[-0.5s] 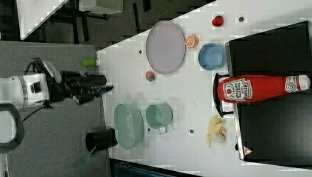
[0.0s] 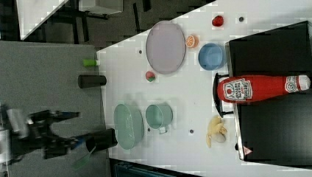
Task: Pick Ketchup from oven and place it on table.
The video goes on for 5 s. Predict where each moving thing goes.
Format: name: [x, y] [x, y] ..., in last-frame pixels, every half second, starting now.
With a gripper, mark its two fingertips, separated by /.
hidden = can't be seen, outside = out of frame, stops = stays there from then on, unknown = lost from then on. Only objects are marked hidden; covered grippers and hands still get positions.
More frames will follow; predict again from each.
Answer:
red plush ketchup bottle: [259, 88] [259, 88] [259, 88] [259, 87] [260, 86] [261, 85] [231, 78] [198, 71] [149, 63] [145, 69] [165, 84]
black two-finger robot gripper: [79, 114]/[84, 140] [132, 100]/[138, 129] [184, 87]/[191, 118] [230, 74]/[239, 107] [236, 74]/[242, 102] [243, 74]/[245, 97] [214, 72]/[219, 94] [180, 69]/[188, 90] [139, 67]/[148, 79] [139, 75]/[147, 82] [161, 87]/[167, 94]

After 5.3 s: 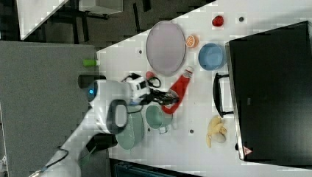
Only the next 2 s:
red plush ketchup bottle: [177, 92] [188, 97] [195, 99] stops
black two-finger robot gripper: [173, 94]/[179, 100] [181, 98]/[187, 103] [170, 98]/[177, 105] [130, 90]/[140, 104] [90, 82]/[103, 102]

